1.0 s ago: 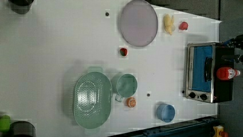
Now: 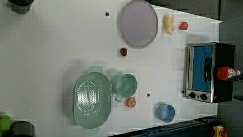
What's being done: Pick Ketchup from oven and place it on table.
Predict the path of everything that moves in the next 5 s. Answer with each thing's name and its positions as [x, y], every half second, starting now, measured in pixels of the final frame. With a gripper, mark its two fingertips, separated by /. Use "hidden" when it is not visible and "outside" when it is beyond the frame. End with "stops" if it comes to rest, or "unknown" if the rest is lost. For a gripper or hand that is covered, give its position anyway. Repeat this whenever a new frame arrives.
red ketchup bottle: [227, 73] [227, 73] [227, 73] [227, 74] [228, 75] [232, 69] [221, 65] [192, 71] [175, 73] [167, 71] [164, 68]
black robot gripper: [233, 72]/[229, 79] outside [233, 64]/[233, 81] [229, 66]/[229, 81] [230, 69]/[230, 81] [235, 63]/[236, 76] [223, 59]/[225, 73] [192, 64]/[195, 78] [173, 67]/[176, 78] [163, 65]/[167, 77] [168, 57]/[173, 74]

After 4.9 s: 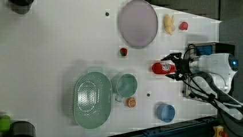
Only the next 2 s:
black robot gripper: [161, 60]/[166, 75] [192, 49]/[196, 68] [217, 55]/[222, 77] [221, 53]/[226, 75] [223, 52]/[228, 74]

